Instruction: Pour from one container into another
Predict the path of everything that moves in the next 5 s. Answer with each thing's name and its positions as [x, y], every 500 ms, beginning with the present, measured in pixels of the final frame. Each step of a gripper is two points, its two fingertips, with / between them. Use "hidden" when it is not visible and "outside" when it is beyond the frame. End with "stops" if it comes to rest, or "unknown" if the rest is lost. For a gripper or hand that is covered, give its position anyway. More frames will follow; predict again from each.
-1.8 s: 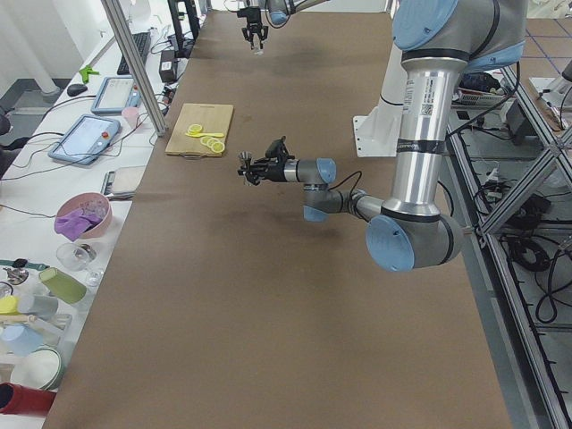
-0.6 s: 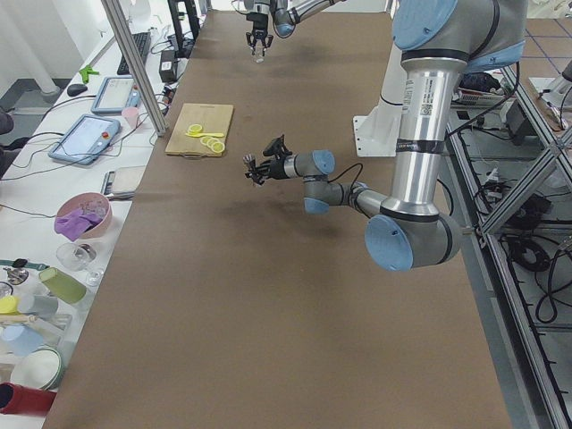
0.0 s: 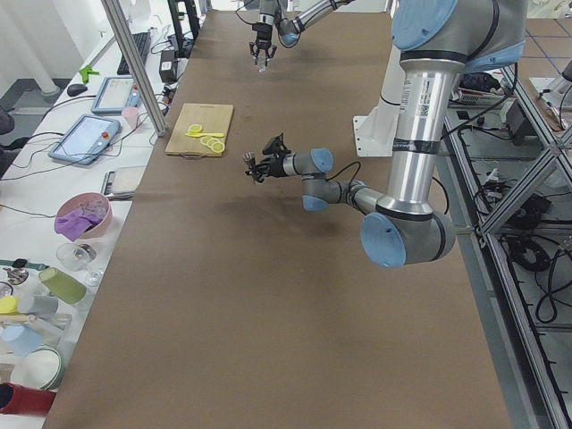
steel jigger: [253, 169] [253, 171] [253, 173] [253, 174] [254, 176] [254, 179] [254, 182] [254, 185] [252, 188] stops
robot's left gripper: [247, 173]/[249, 170] [246, 176]/[249, 173] [246, 179]/[249, 176] [246, 179]/[249, 176] [247, 181]/[249, 178] [247, 183]/[249, 179] [247, 187]/[249, 183] [247, 190]/[250, 185] [248, 192]/[252, 186] [247, 192]/[252, 184] [247, 195]/[256, 181]
robot's right gripper: [266, 68]/[257, 67] [269, 74]/[261, 72] [271, 75]/[262, 73] [272, 74]/[263, 73] [279, 65]/[263, 63] [286, 46]/[271, 42] [287, 34]/[276, 30] [285, 28]/[280, 23] [286, 26]/[284, 20] [281, 24]/[281, 18] [277, 22]/[279, 14]

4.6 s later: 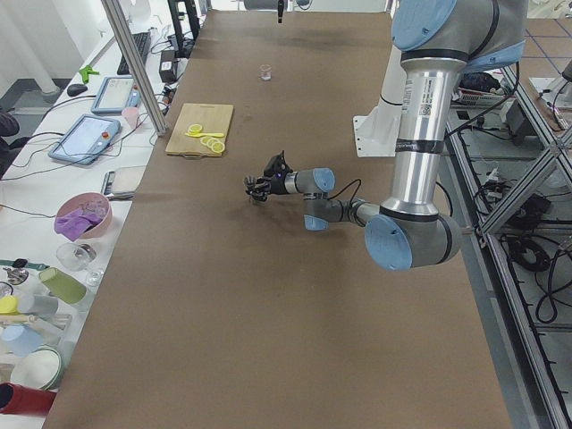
robot's left gripper: [247, 192]/[253, 183] [247, 196]/[257, 181] [253, 208]/[263, 191] [273, 208]/[284, 191] [280, 182]/[292, 166] [262, 154]/[275, 140] [234, 131]/[247, 119] [218, 137]/[232, 123] [215, 182]/[227, 161] [235, 253]/[243, 225] [273, 319]/[278, 285]
robot's right gripper: [281, 24]/[281, 18] [275, 21]/[278, 13] [267, 19]/[271, 11] [266, 22]/[271, 14] [269, 28]/[272, 20] [269, 31]/[272, 23] [270, 32]/[273, 24] [269, 34]/[272, 26] [270, 34]/[273, 26] [269, 29]/[271, 20] [270, 18]/[270, 10]

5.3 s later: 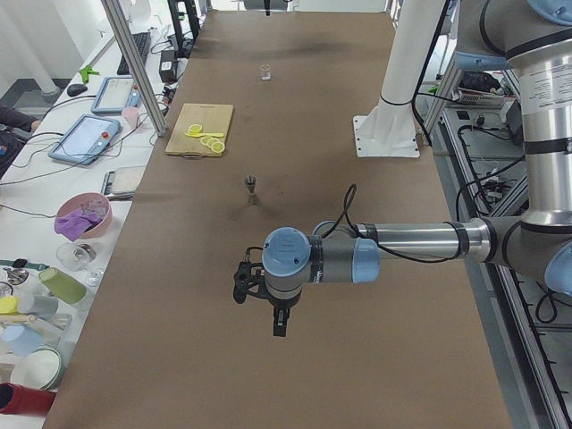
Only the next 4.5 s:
robot's left gripper: [280, 327]/[285, 292] [279, 321]/[281, 286] [270, 312]/[271, 278] [265, 306]/[266, 272] stops

